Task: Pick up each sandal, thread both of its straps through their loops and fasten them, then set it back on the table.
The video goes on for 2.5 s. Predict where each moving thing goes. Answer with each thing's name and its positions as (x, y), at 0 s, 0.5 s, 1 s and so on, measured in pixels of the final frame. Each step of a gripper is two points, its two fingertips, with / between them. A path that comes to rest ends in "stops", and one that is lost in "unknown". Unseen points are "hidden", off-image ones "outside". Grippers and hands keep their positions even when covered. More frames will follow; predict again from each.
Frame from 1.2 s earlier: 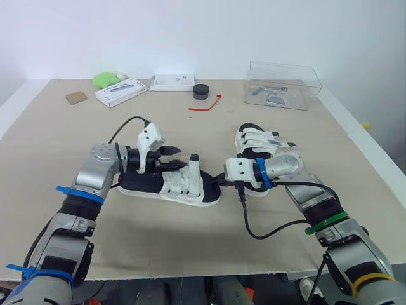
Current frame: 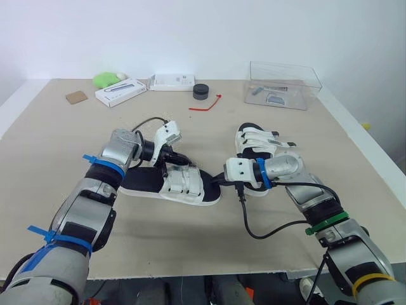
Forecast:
black and white sandal: (171, 184) (174, 186) (175, 186) (154, 169) (134, 152) (121, 142)
left gripper: (192, 163)/(190, 164) (166, 150)/(165, 152) (166, 156)/(164, 187) (141, 147)/(148, 170) (116, 138)/(132, 154) (101, 132)/(123, 144)
right gripper: (211, 182)/(211, 180) (223, 178)/(224, 175) (247, 173)/(251, 156) (244, 175)/(250, 155) (240, 176)/(248, 155) (239, 177)/(247, 154)

